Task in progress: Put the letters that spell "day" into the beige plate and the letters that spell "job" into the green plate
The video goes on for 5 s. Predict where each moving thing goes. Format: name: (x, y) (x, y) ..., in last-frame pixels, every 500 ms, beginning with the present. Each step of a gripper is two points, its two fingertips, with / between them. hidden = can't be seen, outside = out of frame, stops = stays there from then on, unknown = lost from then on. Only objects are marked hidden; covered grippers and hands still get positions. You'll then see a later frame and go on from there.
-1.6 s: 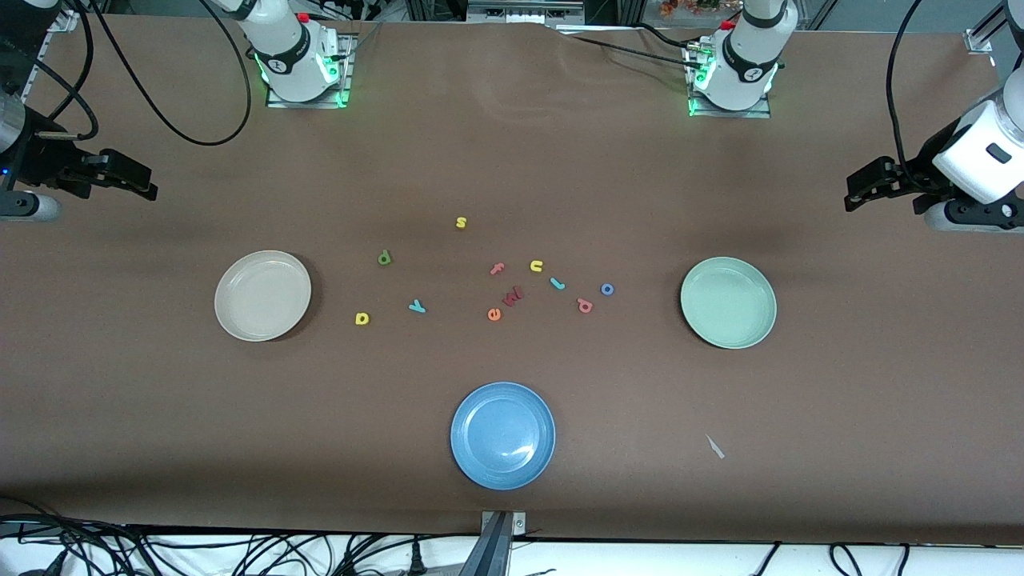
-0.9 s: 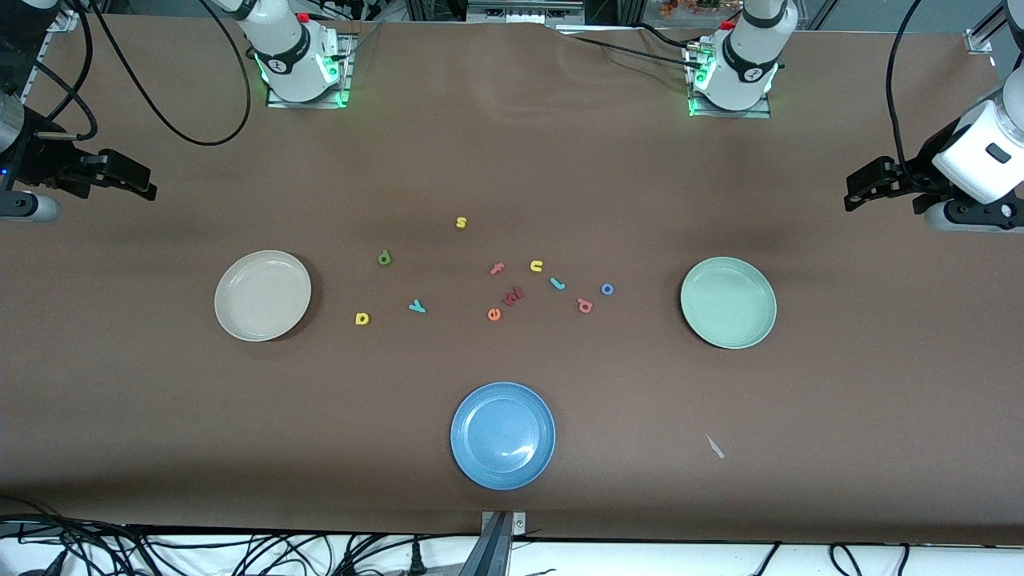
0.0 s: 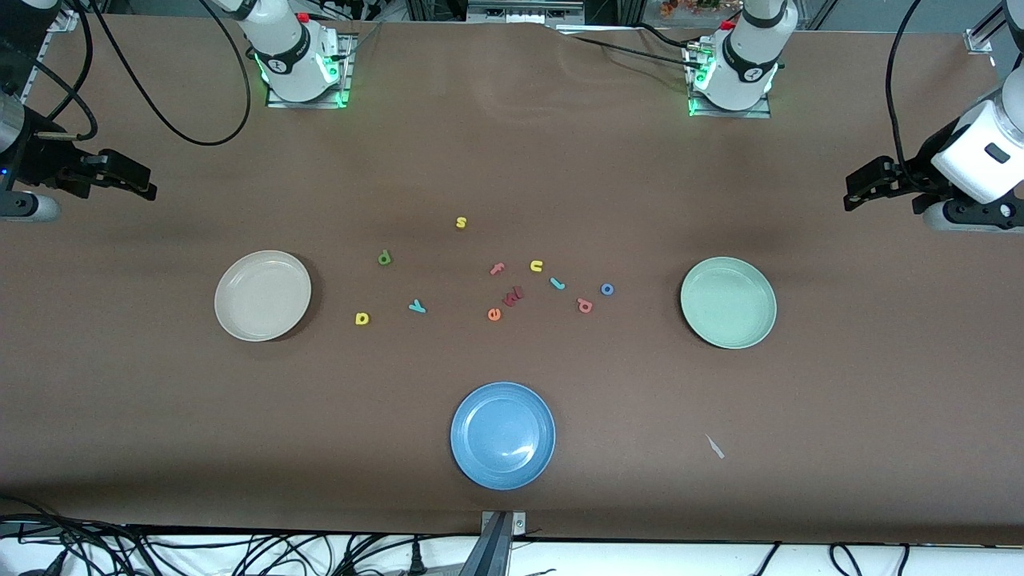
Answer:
robot's left gripper: (847, 204)/(910, 207) (847, 204)/(910, 207) (847, 204)/(910, 207) (847, 204)/(910, 207) (846, 204)/(909, 207) (843, 204)/(906, 207) (841, 204)/(904, 207) (841, 204)/(904, 207) (840, 204)/(903, 208) (830, 207)/(892, 211) (760, 213)/(818, 225)

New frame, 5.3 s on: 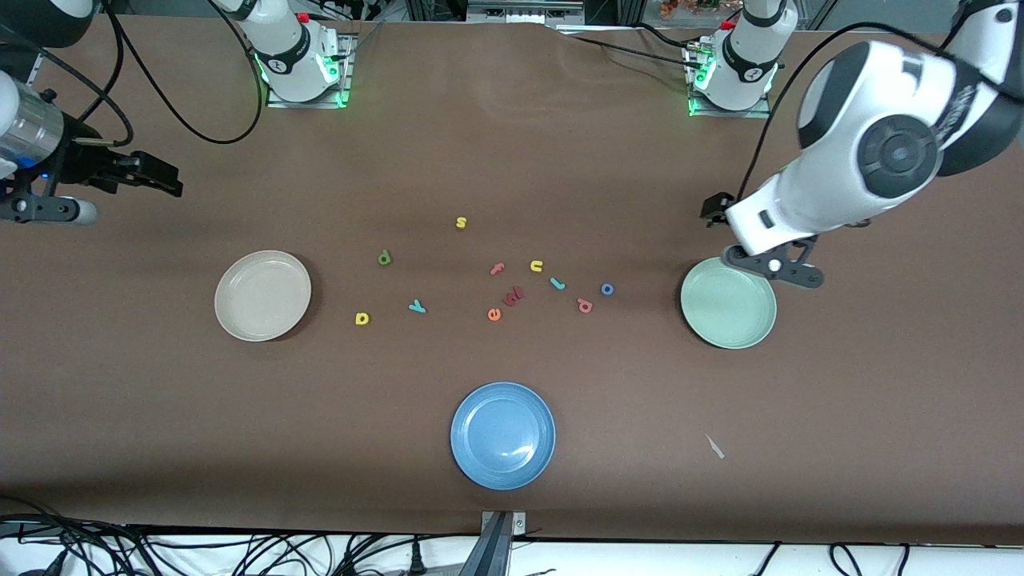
robot's left gripper: (711, 222)/(764, 238) (641, 249)/(688, 266) (596, 262)/(638, 278) (590, 270)/(630, 284) (595, 279)/(631, 294) (595, 287)/(620, 296) (604, 291)/(615, 295) (609, 286)/(620, 289) (656, 296)/(668, 299) (694, 305)/(706, 306) (709, 306)/(720, 307)
robot's right gripper: (120, 189)/(179, 192) (205, 202)/(259, 208) (284, 227)/(331, 233) (327, 247)/(370, 253) (354, 253)/(394, 257) (362, 249)/(401, 251) (365, 252)/(398, 253) (368, 254)/(394, 255) (373, 255)/(391, 256) stops

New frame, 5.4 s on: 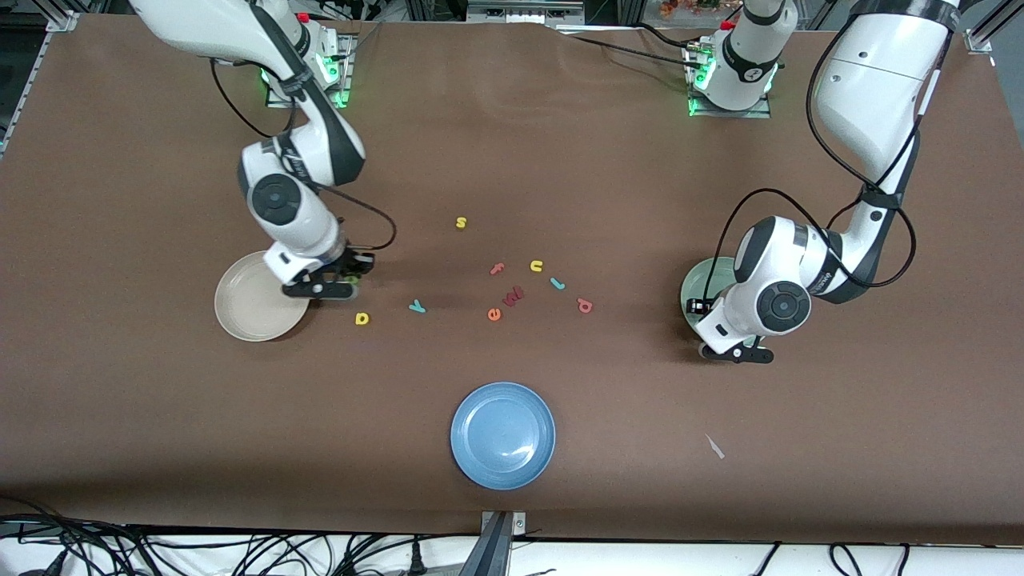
robot's left gripper: (697, 308)/(729, 310) (656, 299)/(700, 299) (600, 299)/(638, 278) (580, 323)/(605, 290) (575, 319)/(598, 284) (578, 314)/(593, 285) (582, 306)/(587, 296) (582, 313)/(587, 303) (600, 313)/(605, 303) (633, 307)/(640, 298) (672, 298)/(682, 291)
robot's right gripper: (344, 275)/(355, 275) (272, 280)/(284, 280) (253, 287)/(283, 291) (273, 285)/(315, 295) (314, 293)/(354, 307) (330, 303)/(368, 318) (339, 308)/(376, 322) (345, 311)/(378, 324) (351, 314)/(373, 322) stops

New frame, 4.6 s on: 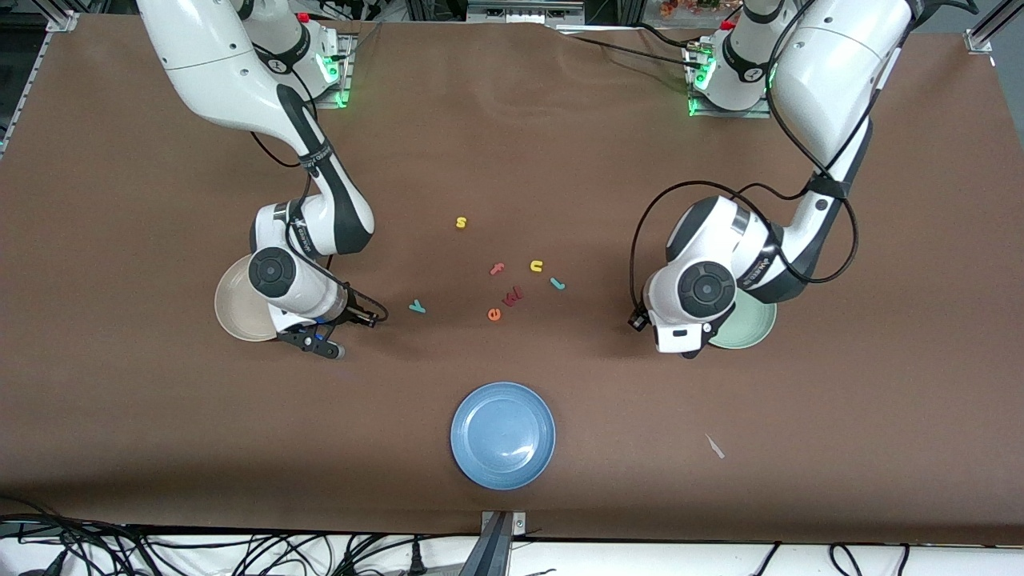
red letter b: hidden hidden (728, 287) (749, 290) (745, 298) (741, 301) hidden (741, 301) stops
robot's left gripper: (641, 304)/(649, 295) (682, 297)/(693, 290) (720, 292)/(731, 288) (740, 293)/(751, 290) (736, 303)/(751, 298) (718, 306)/(758, 292) (643, 288)/(680, 263) (564, 286)/(596, 259) (540, 284)/(569, 259) (546, 284)/(566, 266) (547, 282)/(563, 268)
robot's right gripper: (354, 316)/(367, 321) (355, 317)/(367, 322) (346, 312)/(359, 316) (302, 290)/(316, 292) (259, 284)/(274, 283) (243, 288)/(284, 287) (307, 288)/(348, 290) (354, 288)/(396, 283) (374, 295)/(414, 282) (383, 306)/(421, 289) (393, 312)/(427, 295)

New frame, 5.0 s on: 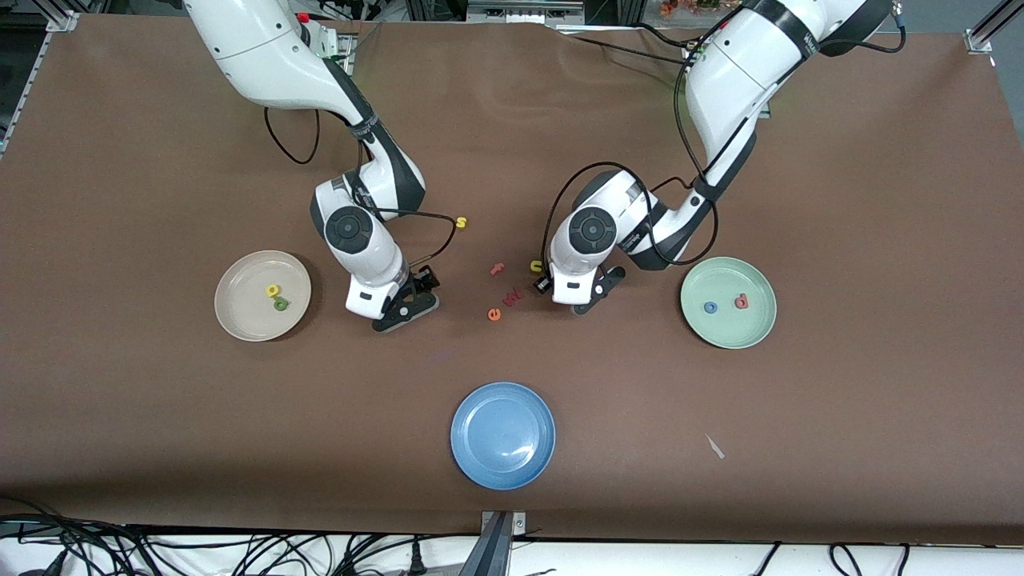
robot's left gripper: (547, 282)/(562, 268) (554, 282)/(556, 280) (576, 294)/(578, 291) (631, 290)/(634, 288) (677, 282)/(680, 281) (714, 267)/(717, 266) (729, 284)/(732, 284) (716, 280)/(724, 280) (709, 285)/(747, 284) (726, 274)/(777, 275) (752, 281)/(810, 284)
robot's right gripper: (393, 312)/(428, 295) (400, 316)/(428, 301) (410, 314)/(424, 307) (413, 313)/(422, 308) (403, 314)/(413, 309) (342, 311)/(354, 309) (268, 309)/(281, 309) (229, 307)/(255, 307) (229, 295)/(274, 296) (223, 277)/(269, 278) (178, 229)/(233, 226)

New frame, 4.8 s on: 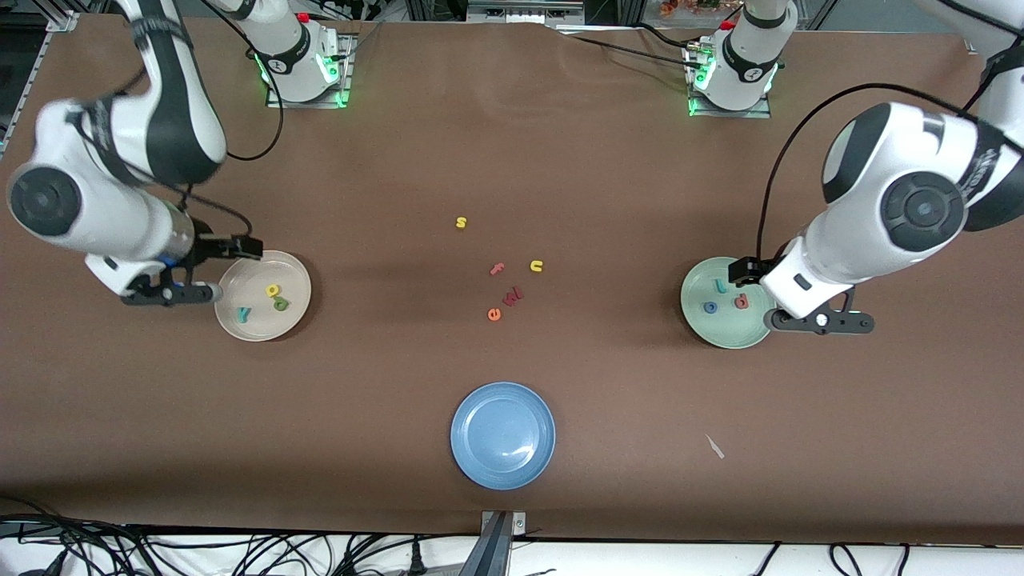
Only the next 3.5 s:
robot's left gripper: (739, 280)/(794, 282) (771, 269)/(834, 274) (823, 246)/(892, 255) (838, 221)/(908, 229) (840, 212)/(908, 221) (856, 199)/(923, 203) stops
robot's right gripper: (206, 258)/(257, 257) (141, 191)/(200, 189) (93, 169)/(156, 172) stops

